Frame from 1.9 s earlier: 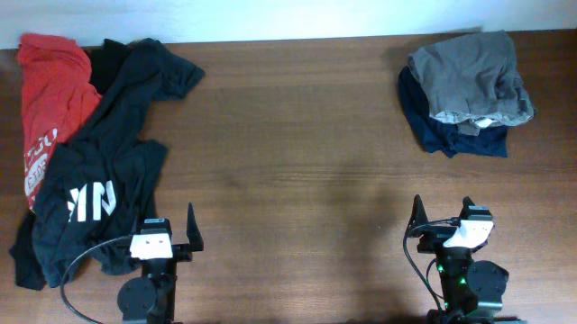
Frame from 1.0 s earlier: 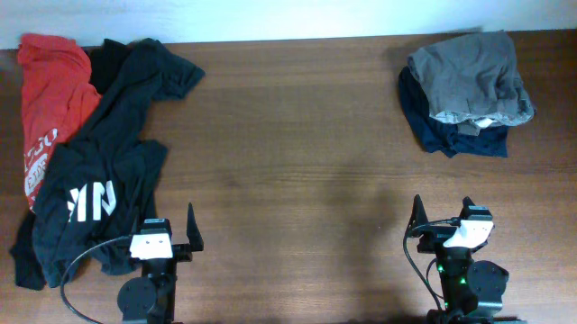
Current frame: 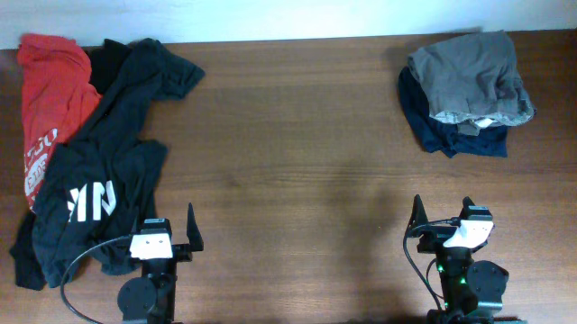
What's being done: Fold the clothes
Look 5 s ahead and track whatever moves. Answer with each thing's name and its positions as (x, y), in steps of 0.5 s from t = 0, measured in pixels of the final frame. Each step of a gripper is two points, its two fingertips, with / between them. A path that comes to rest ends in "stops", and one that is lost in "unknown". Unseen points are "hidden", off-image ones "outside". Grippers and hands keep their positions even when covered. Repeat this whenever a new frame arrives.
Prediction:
dark green Nike T-shirt: (106, 162) (106, 162) (106, 162) (106, 162) (106, 162) (106, 162) (106, 162) (106, 162) (111, 148) (154, 104) (231, 84)
robot's left gripper: (138, 208)/(188, 205) (137, 209)/(187, 204) (123, 203)/(176, 196) (103, 172)/(161, 165) (131, 152)/(181, 153) (149, 179)/(182, 175) (112, 208)/(143, 193) (137, 217)/(147, 212) (150, 166)/(150, 166) (193, 18)/(193, 18) outside
robot's right gripper: (418, 196)/(465, 199) (421, 196)/(468, 199) (426, 186)/(476, 187) (428, 161)/(482, 157) (411, 133)/(455, 137) (385, 144)/(421, 149) (366, 133)/(401, 133) (358, 136)/(393, 134) (358, 136)/(393, 134) (370, 129)/(400, 131) (362, 130)/(388, 128)

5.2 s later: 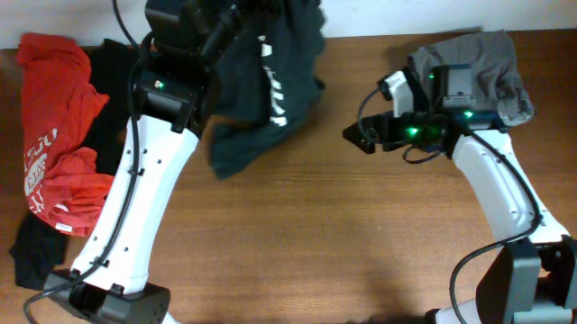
dark green Nike T-shirt: (265, 86) (291, 84) (292, 86) (297, 79) (301, 71) (301, 72) (282, 107) (263, 142) (270, 145) (276, 147) (283, 149)
robot's left gripper: outside outside outside outside outside outside outside outside outside (155, 30)/(195, 29) (172, 68)/(214, 73)
robot's right gripper: (345, 133)/(371, 124) (339, 125)/(364, 111) (332, 120)/(352, 105) (332, 111)/(332, 111) (387, 43)/(387, 43) (440, 45)/(440, 45) (490, 86)/(491, 86) (441, 53)/(441, 53) (383, 28)/(383, 28) (338, 41)/(372, 33) (351, 66)/(389, 62)

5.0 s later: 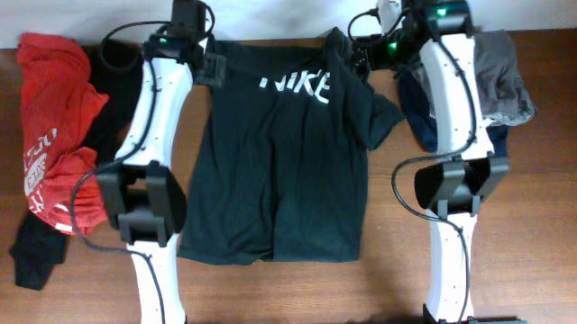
dark green Nike T-shirt: (283, 149) (283, 149) (283, 149) (281, 148) (268, 147) (258, 146) stops
robot's left gripper: (172, 68)/(214, 73) (186, 109)/(229, 110) (217, 166)/(222, 166) (220, 175)/(220, 175) (164, 143)/(164, 143) (124, 107)/(147, 101) (208, 118)/(237, 126) (261, 165)/(282, 183) (274, 203)/(294, 219) (295, 226)/(313, 244) (294, 235)/(314, 254)
robot's right gripper: (351, 66)/(389, 62) (356, 80)/(395, 77) (356, 80)/(396, 77) (356, 78)/(396, 75) (356, 77)/(396, 74) (366, 76)/(406, 75) (395, 87)/(434, 94) (382, 105)/(417, 111) (378, 102)/(411, 108) (364, 109)/(395, 113) (364, 112)/(395, 116)

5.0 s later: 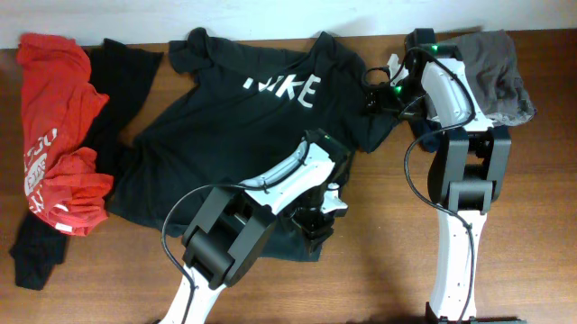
dark green Nike T-shirt: (256, 146) (256, 146) (256, 146) (256, 146) (256, 146) (253, 143) (261, 121) (278, 94) (286, 116) (292, 152) (295, 168)
robot's left gripper: (294, 235)/(314, 254) (311, 231)/(334, 255) (302, 228)/(316, 244) (307, 234)/(307, 234) (307, 234)/(307, 234) (295, 222)/(295, 222) (244, 118)/(244, 118) (148, 68)/(148, 68) (66, 93)/(66, 93) (43, 108)/(43, 108) (56, 84)/(56, 84)
robot's right gripper: (364, 112)/(395, 116) (373, 111)/(404, 116) (377, 111)/(408, 116) (377, 112)/(408, 117) (382, 114)/(402, 118) (391, 121)/(391, 121) (415, 67)/(415, 67) (462, 25)/(462, 25) (575, 77)/(575, 77) outside outside

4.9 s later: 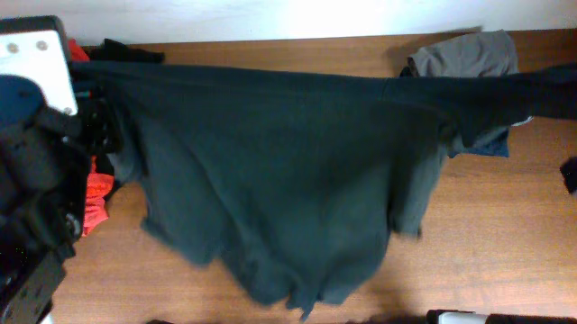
dark green Nike T-shirt: (296, 164) (293, 184) (293, 214) (299, 151) (287, 122) (288, 130) (286, 134) (285, 140) stops
robot's left gripper: (66, 76)/(66, 76) (21, 122)/(21, 122) (25, 121)/(25, 121) (102, 63)/(102, 63) (148, 44)/(148, 44) (178, 40)/(178, 40) (165, 37)/(203, 35) (155, 47)/(200, 54) (169, 73)/(211, 81) (184, 81)/(215, 91) (196, 100)/(208, 104)
robot's right gripper: outside outside outside (552, 66)/(552, 66) (468, 37)/(468, 37) (418, 35)/(418, 35) (382, 19)/(411, 22) (384, 51)/(424, 57) (391, 59)/(432, 66) stops

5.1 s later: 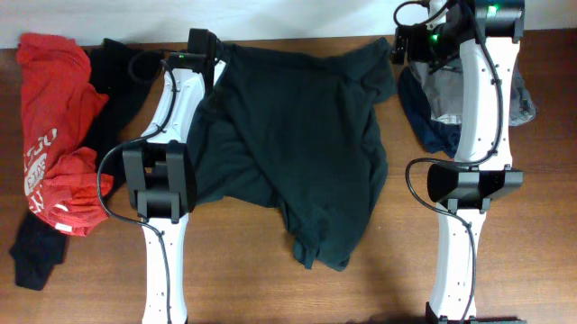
robot's left gripper: (196, 99)/(202, 102) (171, 39)/(176, 41) (150, 54)/(156, 56) (217, 35)/(222, 38) (217, 54)/(222, 56) (217, 53)/(222, 55) (210, 51)/(210, 51) (204, 50)/(204, 50) (193, 34)/(193, 34) (191, 46)/(191, 46) (182, 41)/(182, 41)
robot's right gripper: (391, 55)/(432, 61) (391, 54)/(432, 60) (391, 56)/(432, 62) (390, 58)/(432, 64) (390, 60)/(432, 65) (390, 60)/(432, 65) (390, 60)/(432, 65) (390, 58)/(432, 64) (391, 53)/(432, 59) (385, 26)/(424, 29) (376, 34)/(407, 39)

